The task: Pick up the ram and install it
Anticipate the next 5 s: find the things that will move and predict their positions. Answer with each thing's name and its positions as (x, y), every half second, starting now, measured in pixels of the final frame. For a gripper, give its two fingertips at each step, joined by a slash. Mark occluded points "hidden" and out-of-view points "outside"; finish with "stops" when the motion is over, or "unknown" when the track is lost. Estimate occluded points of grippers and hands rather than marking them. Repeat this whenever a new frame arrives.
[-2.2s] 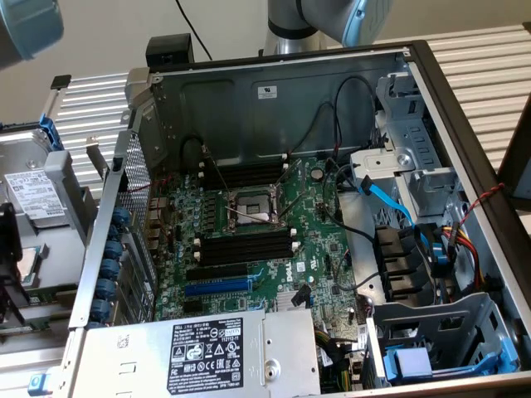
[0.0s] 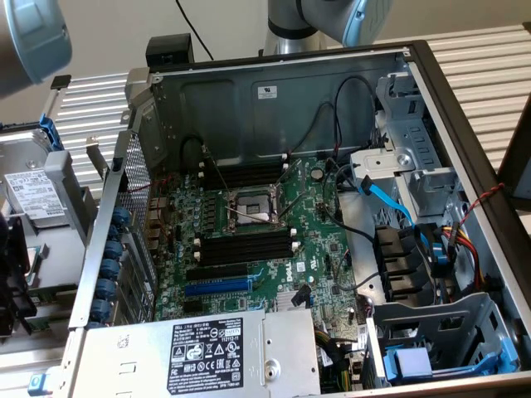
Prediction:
black robot gripper: (10, 335)/(29, 314) (11, 335)/(30, 315) (13, 334)/(30, 316) (17, 332)/(29, 318) (22, 330)/(29, 320) (26, 328)/(28, 323) (26, 327)/(28, 322) (25, 326)/(28, 321) (24, 325)/(27, 320) (23, 323)/(25, 318) (21, 320)/(23, 315)

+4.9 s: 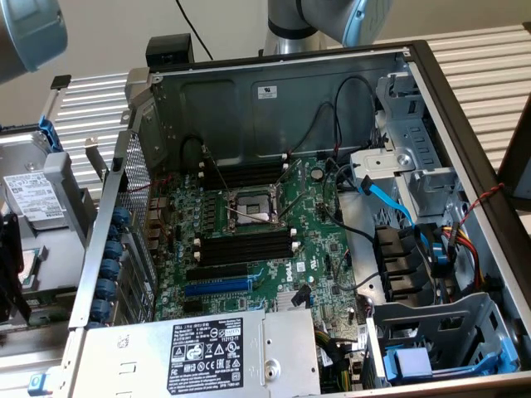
green RAM stick: (18, 323) (16, 319) (12, 314) (7, 307) (3, 298) (1, 288) (0, 276) (0, 264) (0, 252) (0, 240) (0, 230)
black robot gripper: (22, 321)/(24, 316) (18, 317)/(21, 312) (15, 312)/(17, 307) (10, 304)/(12, 299) (4, 296)/(7, 291) outside outside outside outside outside outside

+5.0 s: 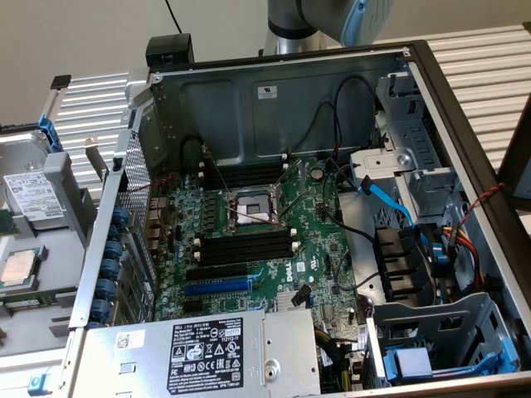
green RAM stick: (0, 230) (0, 223) (0, 219) hidden hidden hidden hidden hidden hidden hidden (0, 177)

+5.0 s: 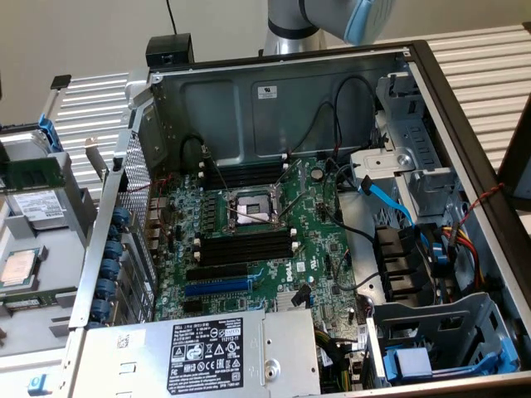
green RAM stick: (0, 177) (21, 175) (42, 172) (63, 169) (85, 166) (108, 163) (130, 160) (153, 157) (175, 154) (198, 151) (220, 149)
black robot gripper: (0, 173)/(2, 167) (21, 171)/(23, 164) (43, 168)/(45, 162) (64, 165)/(67, 159) (87, 162)/(89, 157) (110, 159)/(112, 154) (134, 156)/(135, 151) (157, 153)/(158, 148) (180, 150)/(181, 145) (204, 148)/(204, 142) (227, 145)/(227, 140)

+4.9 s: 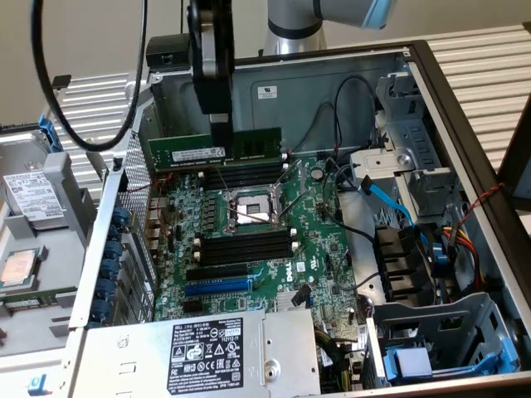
green RAM stick: (216, 149) (236, 147) (248, 144) (248, 142) (249, 140) (249, 137) (249, 129) (249, 121) (249, 114) (249, 110) (249, 109)
black robot gripper: (222, 146)/(222, 140) (243, 143)/(243, 138) (256, 141)/(256, 135) (256, 139)/(256, 133) (256, 137)/(256, 131) (256, 134)/(256, 128) (256, 126)/(256, 121) (255, 118)/(255, 113) (255, 112)/(255, 107) (255, 108)/(255, 103) (255, 107)/(255, 102)

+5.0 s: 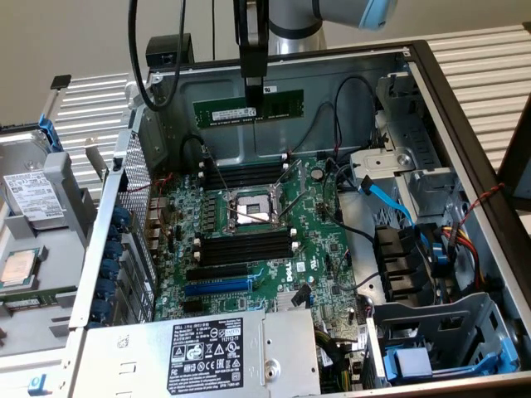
green RAM stick: (249, 109) (244, 110) (239, 110) (237, 110) (236, 110) (236, 110) (236, 114) (237, 121) (237, 130) (238, 139) (238, 150)
black robot gripper: (255, 107)/(255, 102) (249, 108)/(249, 103) (244, 109)/(244, 104) (242, 109)/(242, 104) (241, 109)/(241, 104) (241, 109)/(241, 104) (241, 112)/(241, 107) (242, 119)/(242, 114) (242, 128)/(242, 123) (243, 138)/(243, 133) (243, 148)/(243, 143)

